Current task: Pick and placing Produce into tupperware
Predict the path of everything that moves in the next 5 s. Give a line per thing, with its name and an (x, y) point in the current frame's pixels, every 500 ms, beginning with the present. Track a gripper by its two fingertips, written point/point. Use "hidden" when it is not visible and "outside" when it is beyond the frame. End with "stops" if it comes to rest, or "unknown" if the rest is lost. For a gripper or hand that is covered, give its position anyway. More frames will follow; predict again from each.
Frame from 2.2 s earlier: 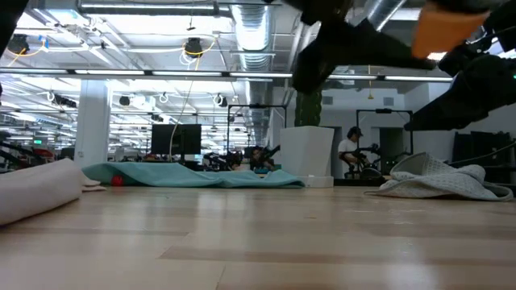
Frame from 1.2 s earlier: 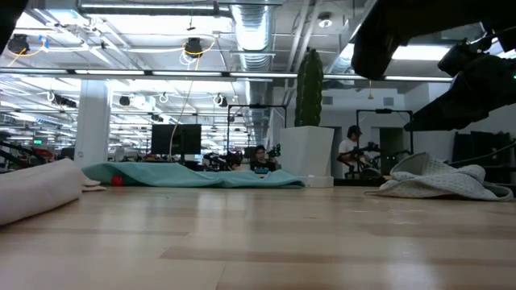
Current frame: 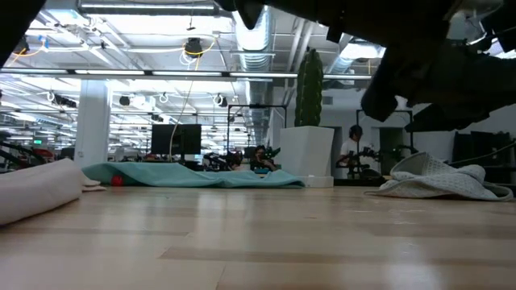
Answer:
robot's left gripper: outside (439, 59)/(459, 39) outside (245, 96)/(248, 93) (182, 129)/(185, 128) (123, 135)/(127, 135) (88, 150)/(93, 151) (88, 164)/(99, 167) (96, 164)/(115, 168) (94, 177)/(120, 180) (96, 184)/(124, 186)

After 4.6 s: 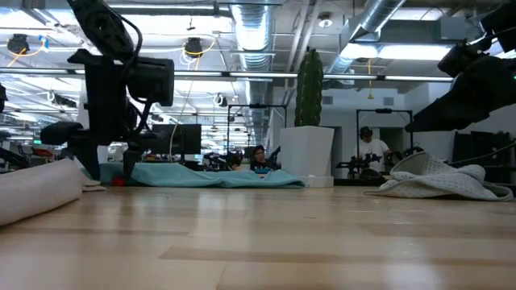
small red fruit: (117, 180) (117, 180) (118, 180) (127, 178) (160, 158) (211, 135) (307, 110) (427, 84) hidden hidden hidden
robot's left gripper: (97, 180)/(124, 182) (97, 183)/(124, 184) (105, 184)/(123, 185) (119, 185)/(124, 185) (152, 165)/(158, 164) (210, 135)/(215, 132) (297, 126)/(302, 120) (419, 94)/(428, 87) outside outside outside

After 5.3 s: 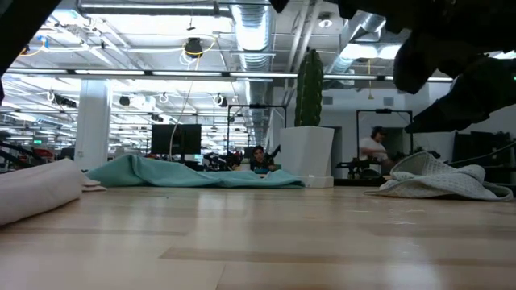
robot's left gripper: outside outside outside (309, 8)/(309, 8) (195, 12)/(195, 12) (158, 41)/(158, 41) (148, 34)/(148, 34) (144, 46)/(144, 46) (138, 61)/(138, 61) (138, 61)/(138, 61) (138, 65)/(138, 65)
robot's right gripper: (414, 121)/(406, 131) (414, 121)/(406, 130) (414, 121)/(406, 130) (414, 121)/(406, 130) (414, 121)/(406, 130) (409, 112)/(400, 117) outside/(413, 38) outside/(429, 24) outside outside/(429, 21) (454, 41)/(409, 63)

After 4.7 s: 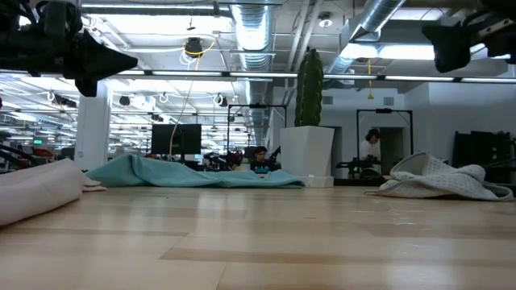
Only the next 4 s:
robot's left gripper: (138, 64)/(138, 64) (137, 72)/(137, 72) (138, 76)/(138, 76) stops
robot's right gripper: outside/(425, 32) (433, 51)/(400, 71) (408, 76)/(390, 90) stops

